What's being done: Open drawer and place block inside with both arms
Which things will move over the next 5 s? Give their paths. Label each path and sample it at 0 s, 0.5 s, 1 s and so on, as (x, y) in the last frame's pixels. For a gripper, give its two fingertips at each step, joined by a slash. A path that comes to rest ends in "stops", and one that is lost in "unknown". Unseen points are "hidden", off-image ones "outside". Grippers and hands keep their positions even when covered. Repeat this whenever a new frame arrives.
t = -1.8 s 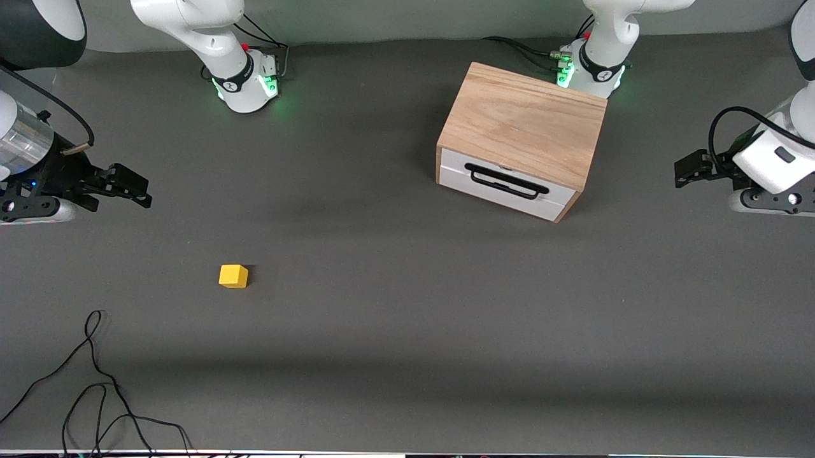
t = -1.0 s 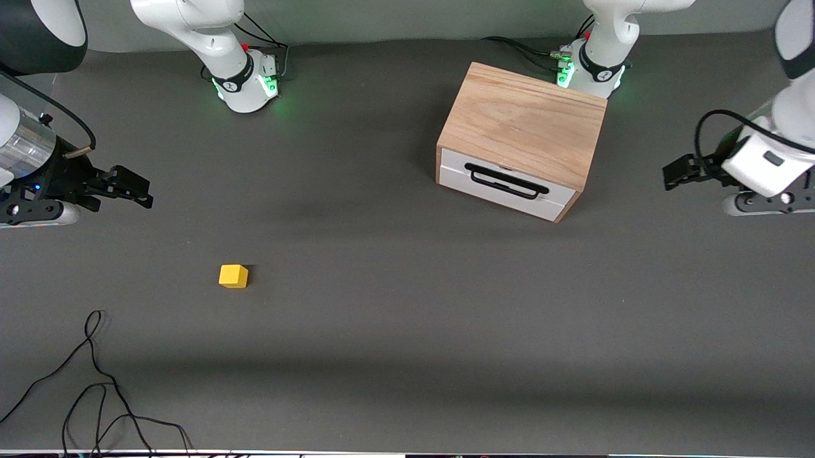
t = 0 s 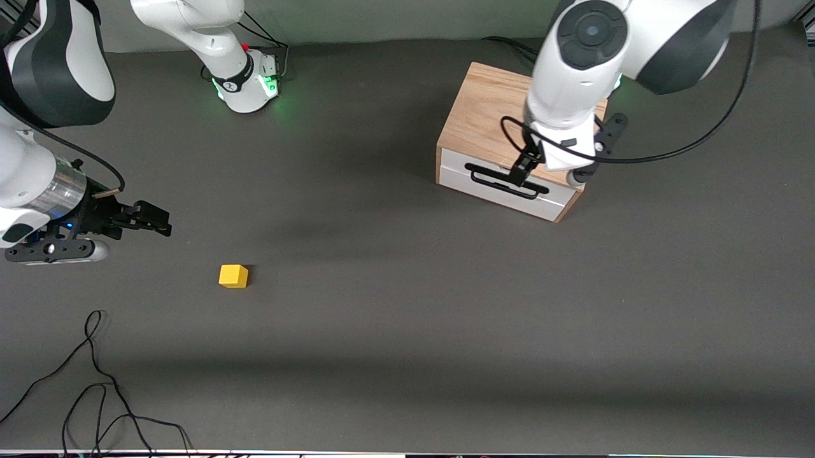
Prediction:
white-fronted wooden drawer: (516, 145) (516, 145) (516, 145) (516, 145) (516, 145) (516, 145) (516, 146) (514, 153) (510, 167) (505, 181) (500, 199)
robot's left gripper: (521, 178)/(547, 142) (504, 199)/(520, 160) (497, 224)/(515, 188) (496, 223)/(514, 189) (493, 221)/(511, 188) (489, 216)/(507, 184) (487, 219)/(505, 188) (485, 226)/(503, 195) (478, 248)/(495, 217) (474, 263)/(492, 231) (470, 284)/(487, 252)
robot's right gripper: (123, 235)/(168, 232) (132, 250)/(176, 248) (142, 257)/(185, 255) (150, 265)/(192, 263) (176, 271)/(214, 268) (186, 278)/(222, 276) (193, 278)/(229, 276) (200, 275)/(234, 273) (204, 273)/(237, 271) (211, 272)/(243, 271) (214, 272)/(246, 271)

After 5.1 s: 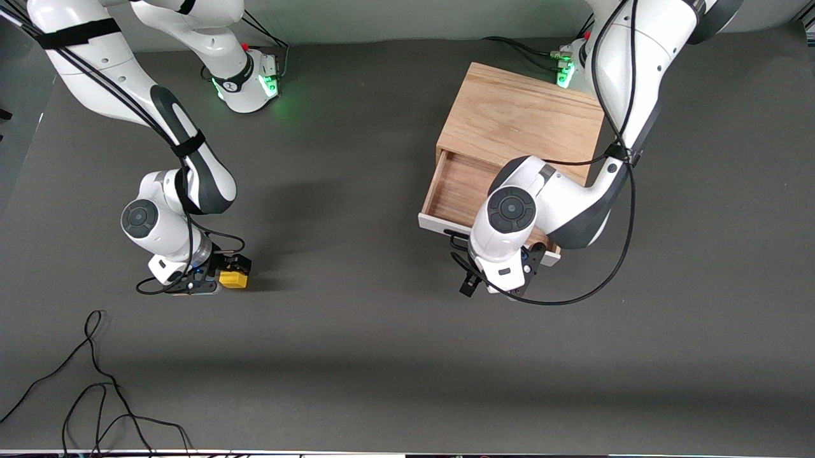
yellow block: (233, 276) (233, 276) (229, 276) (226, 273) (238, 250) (319, 228) (400, 207) hidden hidden (478, 197) (479, 201)
robot's left gripper: (469, 287)/(487, 255) (470, 307)/(490, 275) (543, 308)/(569, 272) (638, 257)/(678, 231) (686, 207)/(735, 196) (684, 183)/(737, 179) (692, 188)/(746, 184) (689, 188)/(743, 186) (684, 188)/(738, 186) (689, 188)/(743, 186) (693, 188)/(748, 186)
robot's right gripper: (214, 274)/(246, 273) (215, 275)/(246, 274) (223, 276)/(241, 276) (217, 273)/(236, 272) (227, 246)/(251, 247) (278, 214)/(304, 218) (384, 202)/(410, 207) (437, 194)/(461, 198) (466, 191)/(488, 192) (468, 197)/(490, 199) (469, 198)/(490, 200)

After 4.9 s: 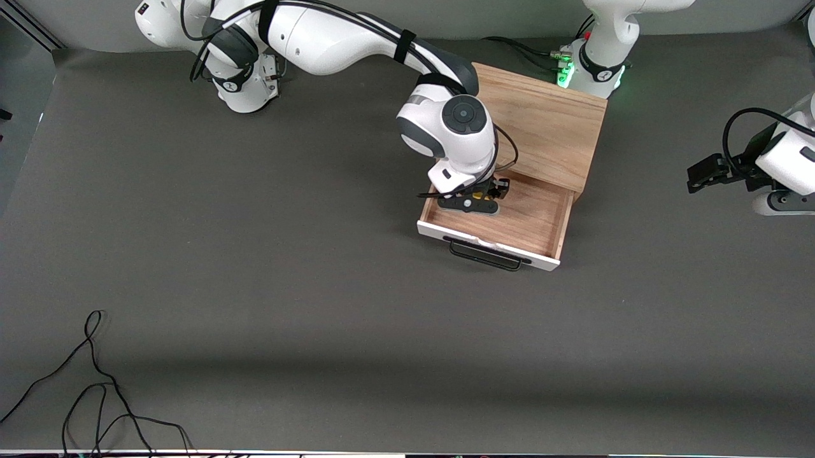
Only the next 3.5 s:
robot's right gripper: (469, 198)/(490, 200) (464, 199)/(493, 203) (459, 199)/(497, 204) (385, 210)/(426, 223) (207, 224)/(250, 235) (122, 205)/(165, 212) (131, 210)/(175, 215) (125, 216)/(170, 218)

